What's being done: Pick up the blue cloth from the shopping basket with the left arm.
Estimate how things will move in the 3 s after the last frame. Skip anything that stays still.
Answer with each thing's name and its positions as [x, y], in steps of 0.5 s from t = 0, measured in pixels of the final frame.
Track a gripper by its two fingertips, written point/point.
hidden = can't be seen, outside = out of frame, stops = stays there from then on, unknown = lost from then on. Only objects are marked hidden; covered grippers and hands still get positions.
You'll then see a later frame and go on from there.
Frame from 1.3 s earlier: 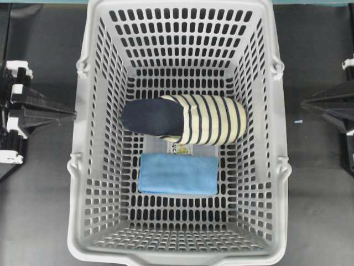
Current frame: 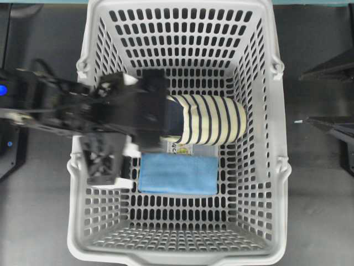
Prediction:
blue cloth: [178, 174] [178, 174] [178, 174] [178, 175] [179, 167] [179, 156] [178, 158]
left gripper: [145, 106]/[142, 157] [173, 129]/[170, 177] [177, 147]/[174, 187] [175, 159]/[174, 179] [176, 155]/[175, 163] [176, 142]/[176, 149] [181, 144]/[181, 151]
right gripper: [300, 76]/[306, 120] [294, 82]/[300, 124] [291, 85]/[297, 126] [290, 87]/[296, 127] stops

